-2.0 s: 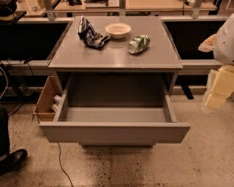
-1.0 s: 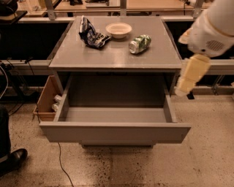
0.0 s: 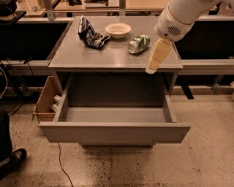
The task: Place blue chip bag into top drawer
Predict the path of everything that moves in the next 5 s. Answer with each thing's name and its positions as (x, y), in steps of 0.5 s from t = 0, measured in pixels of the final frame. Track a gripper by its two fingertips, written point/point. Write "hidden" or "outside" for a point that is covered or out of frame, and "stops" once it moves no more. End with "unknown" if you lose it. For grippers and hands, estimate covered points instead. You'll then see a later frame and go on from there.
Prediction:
robot gripper with yellow fingers: (150, 72)/(155, 30) (131, 59)/(141, 22) (113, 46)/(127, 14) (101, 41)/(116, 13) (95, 36)/(110, 11) (88, 38)/(105, 15) (81, 40)/(99, 19) (75, 41)/(94, 20) (70, 43)/(88, 22) (73, 44)/(89, 24) (79, 41)/(89, 28)

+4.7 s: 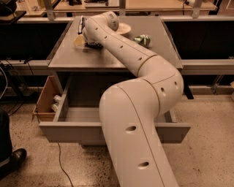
blue chip bag: (92, 35) (91, 33) (89, 32) (85, 32) (79, 33) (80, 37) (85, 51) (96, 70) (102, 80) (104, 89) (111, 101)
robot gripper with yellow fingers: (74, 45)/(90, 24) (81, 39)/(89, 30) (84, 36)/(88, 31) (82, 34)/(85, 30) (76, 35)/(80, 30) (77, 39)/(81, 35) (82, 54)/(85, 49) (92, 72)/(95, 67) (98, 83)/(101, 78) (101, 92)/(104, 87) (109, 104)/(111, 99)

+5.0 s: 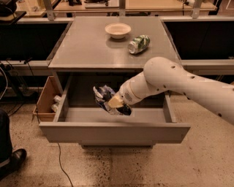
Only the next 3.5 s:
blue chip bag: (111, 101) (111, 104) (109, 104) (107, 103) (106, 104) (105, 106) stops
robot gripper with yellow fingers: (109, 104)/(111, 99) (109, 106)/(111, 102) (108, 106)/(109, 102) (104, 107)/(107, 100) (98, 111)/(105, 96) (95, 115)/(106, 89) (100, 113)/(112, 88) (108, 106)/(124, 81)

